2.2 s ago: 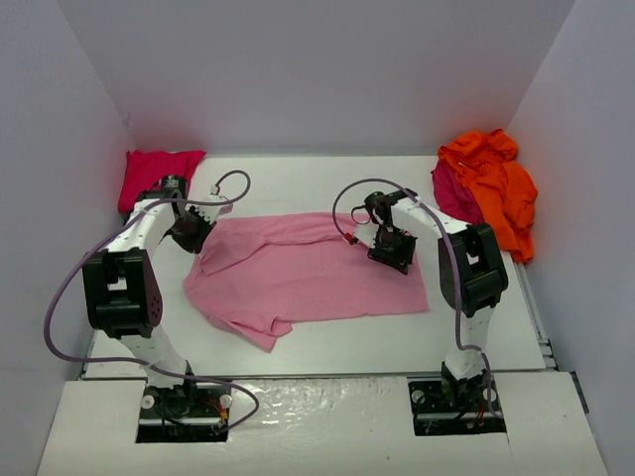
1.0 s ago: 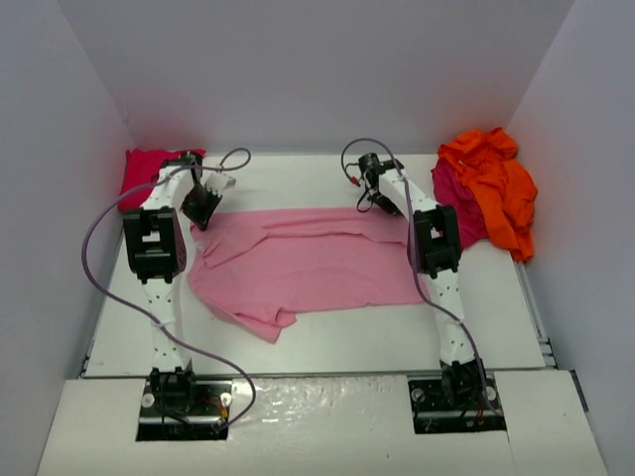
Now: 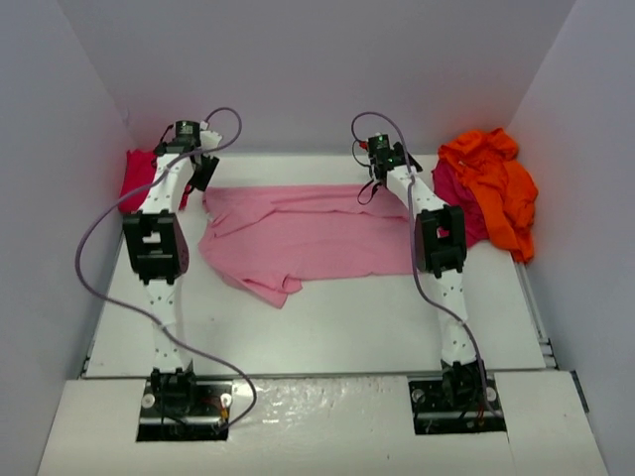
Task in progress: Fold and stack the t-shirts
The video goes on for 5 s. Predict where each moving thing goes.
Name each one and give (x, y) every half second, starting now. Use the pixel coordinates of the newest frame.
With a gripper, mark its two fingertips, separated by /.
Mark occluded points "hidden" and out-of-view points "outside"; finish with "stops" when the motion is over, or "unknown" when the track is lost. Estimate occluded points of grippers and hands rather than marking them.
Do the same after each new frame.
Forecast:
robot's left gripper: (185, 183)/(200, 190) (217, 213)/(232, 231) (255, 267)/(260, 288) (269, 280)/(272, 301) (271, 286)/(273, 307) (273, 288)/(275, 308) (277, 293)/(277, 296) (267, 255)/(268, 258) (260, 248)/(261, 251) (251, 245)/(252, 248) (250, 245)/(251, 248)
robot's right gripper: (408, 182)/(419, 171) (437, 167)/(459, 154) (475, 180)/(501, 171) (475, 188)/(501, 179) (474, 192)/(500, 184) (473, 196)/(499, 188) (472, 198)/(497, 190) (459, 216)/(482, 203) (432, 266)/(445, 250) (422, 280)/(432, 264) (423, 280)/(432, 265)

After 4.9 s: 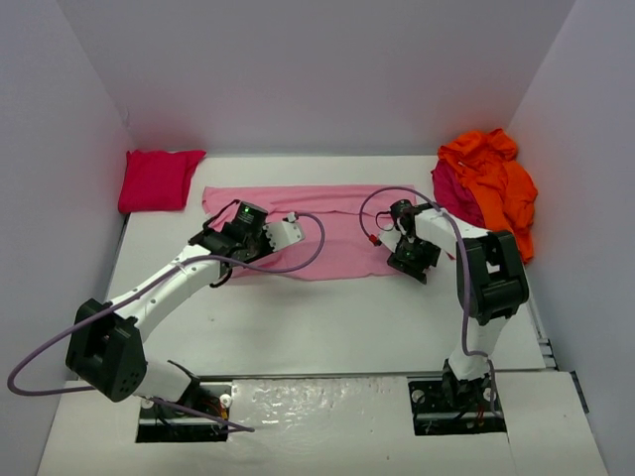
pink t-shirt: (312, 233) (312, 233) (312, 235) (318, 239) (318, 255) (316, 251) (321, 242) stops
robot's left gripper: (249, 245)/(251, 248) (248, 246)/(250, 248) (245, 245)/(246, 248) (228, 254)/(230, 257) (221, 284)/(222, 287) (228, 248)/(230, 251) (221, 199)/(222, 202) (228, 196)/(229, 198) (229, 198)/(230, 200) (216, 192)/(230, 215) (224, 195)/(228, 200)
robot's right gripper: (424, 282)/(433, 267) (422, 276)/(429, 264) (425, 272)/(426, 270) (433, 277)/(434, 275) (442, 282)/(443, 280) (427, 236)/(429, 234) (430, 231)/(431, 229) (431, 231)/(433, 230) (427, 229)/(428, 227) (425, 225)/(438, 210) (445, 200)/(450, 196)

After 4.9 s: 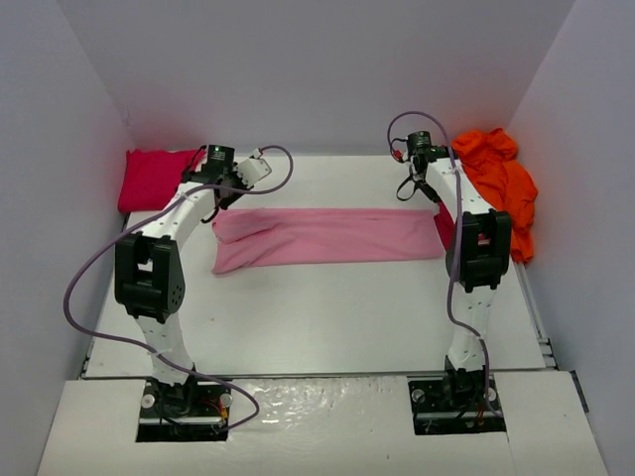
robot's left gripper: (222, 193)/(227, 200) (254, 223)/(255, 225) (259, 257)/(260, 259) (253, 263)/(254, 265) (224, 255)/(231, 263) (213, 256)/(221, 263) (211, 265)/(221, 271) (213, 260)/(226, 269) (222, 268)/(224, 269) (197, 259)/(199, 260) (195, 247)/(197, 248)
robot's right gripper: (445, 200)/(449, 196) (423, 216)/(425, 214) (412, 203)/(414, 201) (426, 213)/(427, 212) (418, 244)/(419, 242) (412, 261)/(413, 259) (412, 261)/(414, 259) (412, 260)/(414, 259) (413, 261)/(415, 259) (423, 261)/(424, 259) (427, 261)/(429, 259)

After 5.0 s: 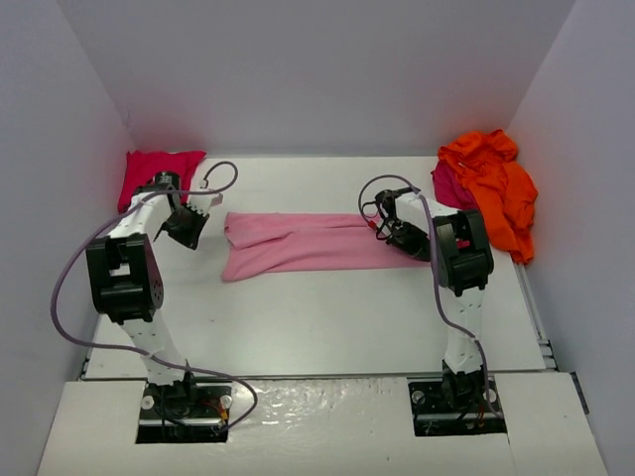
pink t-shirt: (333, 242) (323, 243) (322, 243) (322, 243) (325, 251) (312, 256) (293, 268) (278, 276) (278, 276) (278, 276) (273, 253)
robot's left gripper: (195, 247)/(197, 248) (237, 234)/(239, 236) (246, 252)/(247, 253) (243, 283)/(245, 284) (241, 278)/(242, 280) (234, 235)/(236, 236) (231, 205)/(233, 206) (231, 197)/(234, 199) (226, 160)/(239, 168) (267, 225)/(269, 227) (260, 205)/(264, 209)
robot's right gripper: (427, 261)/(429, 259) (414, 266)/(415, 264) (420, 207)/(422, 205) (422, 218)/(423, 217) (426, 239)/(427, 237) (395, 285)/(395, 282) (337, 324)/(337, 322) (310, 345)/(309, 342) (346, 247)/(346, 244) (398, 212)/(400, 208) (392, 225)/(394, 221)

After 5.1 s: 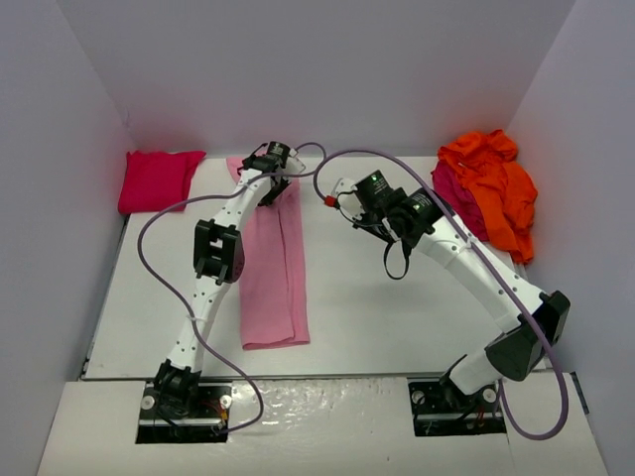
pink t-shirt: (272, 248) (272, 248) (272, 248) (272, 248) (272, 248) (272, 248) (272, 248) (273, 249) (276, 257) (281, 272) (281, 247)
robot's left gripper: (258, 200)/(263, 205) (252, 200)/(267, 215) (258, 282)/(264, 307) (260, 302)/(265, 335) (271, 310)/(275, 344) (277, 318)/(280, 350) (280, 320)/(283, 350) (282, 325)/(284, 338) (284, 329)/(284, 334) (291, 355)/(290, 359) (284, 266)/(285, 271)
robot's right gripper: (389, 227)/(391, 223) (391, 219)/(399, 207) (431, 182)/(453, 167) (445, 188)/(468, 175) (447, 192)/(470, 179) (445, 199)/(468, 185) (444, 204)/(466, 189) (444, 204)/(467, 190) (443, 204)/(466, 190) (437, 206)/(459, 192) (430, 210)/(450, 196)

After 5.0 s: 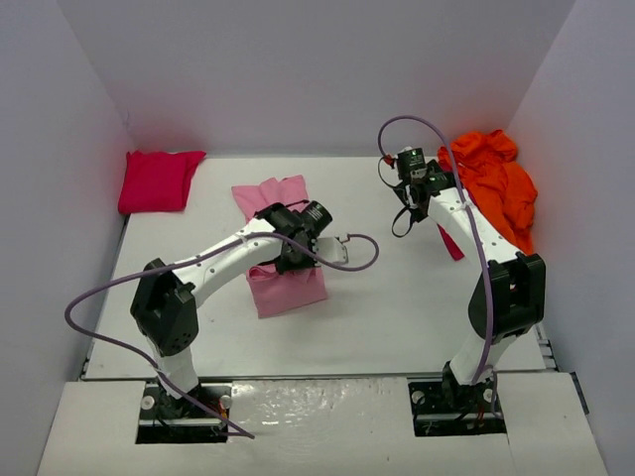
pink t-shirt: (281, 247) (282, 240) (283, 233) (283, 233) (283, 233) (283, 233) (283, 233) (285, 246) (291, 273) (296, 286) (285, 266)
robot's left gripper: (284, 266)/(285, 270) (283, 250)/(284, 254) (285, 237)/(285, 243) (273, 188)/(285, 217) (270, 211)/(280, 230) (290, 272)/(297, 304) (288, 272)/(296, 302) (296, 277)/(297, 280) (295, 310)/(295, 313) (306, 310)/(306, 314) (273, 246)/(273, 250)

